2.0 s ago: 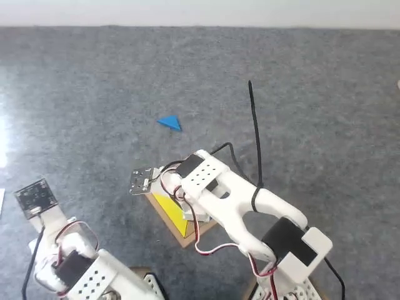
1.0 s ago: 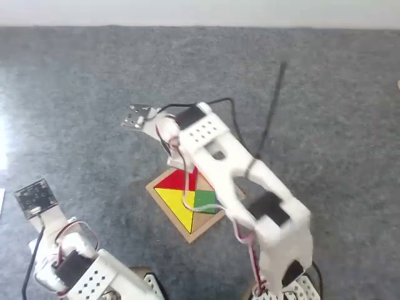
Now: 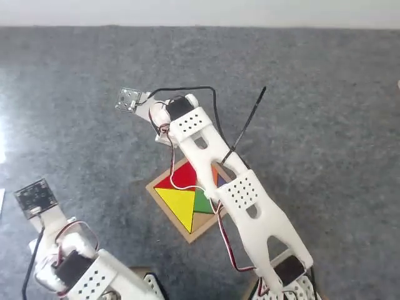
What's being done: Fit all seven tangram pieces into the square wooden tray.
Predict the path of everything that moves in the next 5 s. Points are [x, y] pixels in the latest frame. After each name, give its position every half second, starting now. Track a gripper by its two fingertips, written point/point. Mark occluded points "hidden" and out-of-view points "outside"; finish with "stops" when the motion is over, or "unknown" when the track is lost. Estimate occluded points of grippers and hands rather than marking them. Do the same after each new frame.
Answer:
right gripper: [177, 133]/[184, 121] [185, 136]/[187, 124] [194, 139]/[196, 127] [196, 142]/[201, 131] [198, 144]/[205, 133] [202, 142]/[208, 132] [205, 141]/[210, 130] [206, 140]/[210, 130] [206, 136]/[210, 127] [207, 128]/[212, 119] [206, 130]/[212, 122]

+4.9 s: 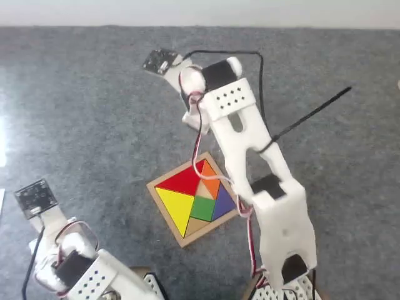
left gripper: [62, 236]/[72, 230] [62, 236]/[72, 230] [62, 236]/[72, 230] [62, 236]/[72, 230] [62, 236]/[72, 230] [62, 236]/[72, 230] [65, 231]/[75, 226] [91, 215]/[100, 212] [116, 199]/[125, 198] [137, 183]/[145, 184] [140, 173]/[148, 173]
right gripper: [208, 121]/[214, 113] [200, 165]/[203, 156] [194, 186]/[196, 177] [191, 196]/[193, 186] [192, 197]/[194, 187] [202, 192]/[206, 181] [238, 189]/[245, 181] [250, 185]/[257, 179] [263, 182]/[270, 176] [273, 179]/[280, 174] [273, 178]/[280, 174]

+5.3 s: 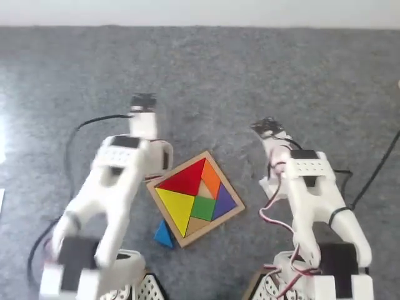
square wooden tray: [196, 197] [196, 197] [196, 198] [195, 197] [199, 189] [212, 171] [216, 169] stops
left gripper: [141, 166]/[149, 166] [109, 170]/[117, 167] [106, 176]/[114, 173] [105, 176]/[113, 172] [105, 176]/[113, 172] [105, 176]/[113, 172] [89, 177]/[97, 174] [82, 180]/[91, 176] [77, 182]/[85, 178] [75, 182]/[84, 178] [68, 182]/[76, 177]
right gripper: [273, 178]/[280, 174] [227, 178]/[234, 172] [202, 185]/[207, 179] [205, 183]/[211, 178] [213, 173]/[219, 169] [226, 161]/[233, 159] [224, 162]/[231, 158] [190, 205]/[200, 197] [163, 240]/[175, 228] [159, 241]/[171, 229] [160, 239]/[171, 229]

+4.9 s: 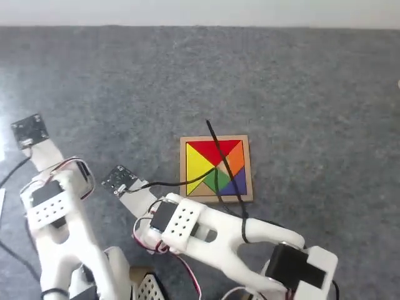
blue small triangle: hidden hidden hidden hidden [220, 183] [218, 178] [217, 175] hidden hidden hidden hidden
left gripper: [69, 181]/[78, 177] [62, 183]/[70, 178] [54, 184]/[62, 179] [49, 185]/[57, 179] [58, 179]/[65, 174] [58, 179]/[66, 174] [60, 180]/[67, 175] [62, 182]/[70, 177] [64, 184]/[72, 179] stops
right gripper: [159, 239]/[171, 229] [161, 239]/[171, 229] [162, 238]/[171, 230] [171, 223]/[179, 216] [216, 181]/[224, 175] [215, 178]/[223, 171] [223, 173]/[231, 166] [217, 182]/[224, 176] [216, 185]/[222, 180] [219, 180]/[226, 175] [228, 171]/[234, 166]

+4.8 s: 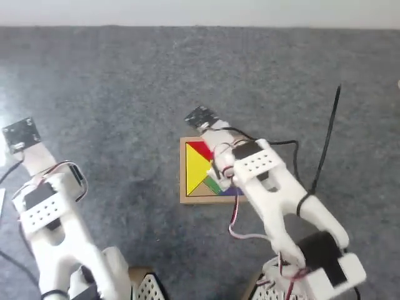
left gripper: [64, 184]/[72, 180] [66, 184]/[74, 180] [84, 173]/[92, 170] [103, 171]/[111, 168] [111, 182]/[119, 180] [114, 193]/[123, 191] stops
right gripper: [225, 174]/[231, 169] [232, 166]/[239, 161] [272, 179]/[279, 175] [294, 208]/[302, 207] [297, 214]/[306, 213] stops

